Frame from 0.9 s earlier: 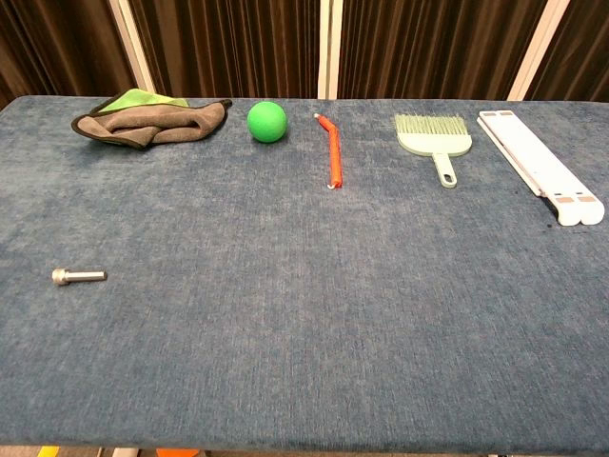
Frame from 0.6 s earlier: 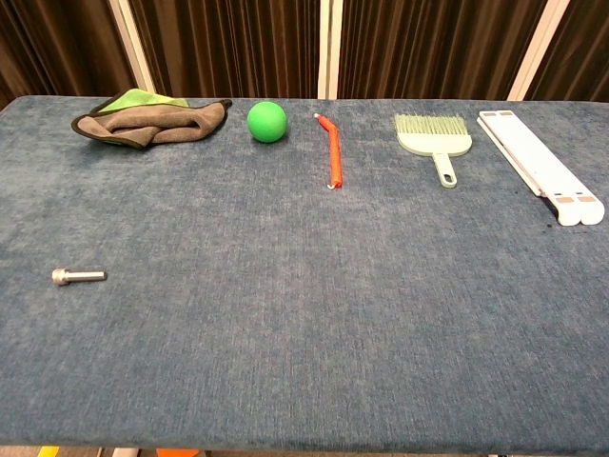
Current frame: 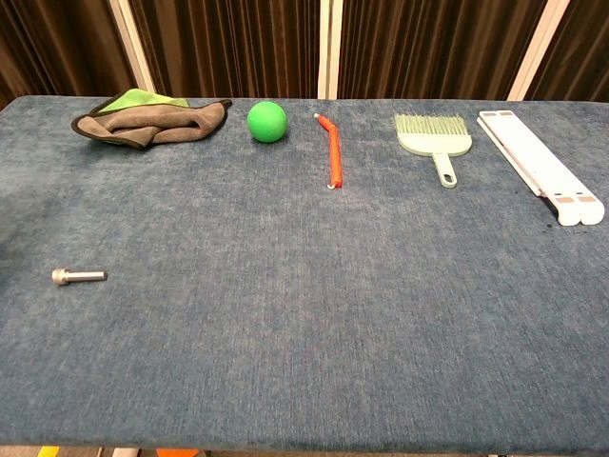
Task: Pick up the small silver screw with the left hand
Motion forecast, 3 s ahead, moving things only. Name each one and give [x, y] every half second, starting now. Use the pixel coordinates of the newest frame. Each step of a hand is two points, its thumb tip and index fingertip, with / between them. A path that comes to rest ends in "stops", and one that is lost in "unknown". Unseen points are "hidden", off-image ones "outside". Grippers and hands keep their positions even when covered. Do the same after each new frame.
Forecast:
small silver screw: [78, 276] [78, 276] [78, 276] [79, 274] [83, 270] [87, 253] [78, 241]
left robot hand: outside [46, 285]/[72, 227] [80, 287]/[94, 247] [89, 284]/[98, 260] [96, 279]/[101, 264] [95, 260]/[99, 245] [83, 243]/[82, 229]

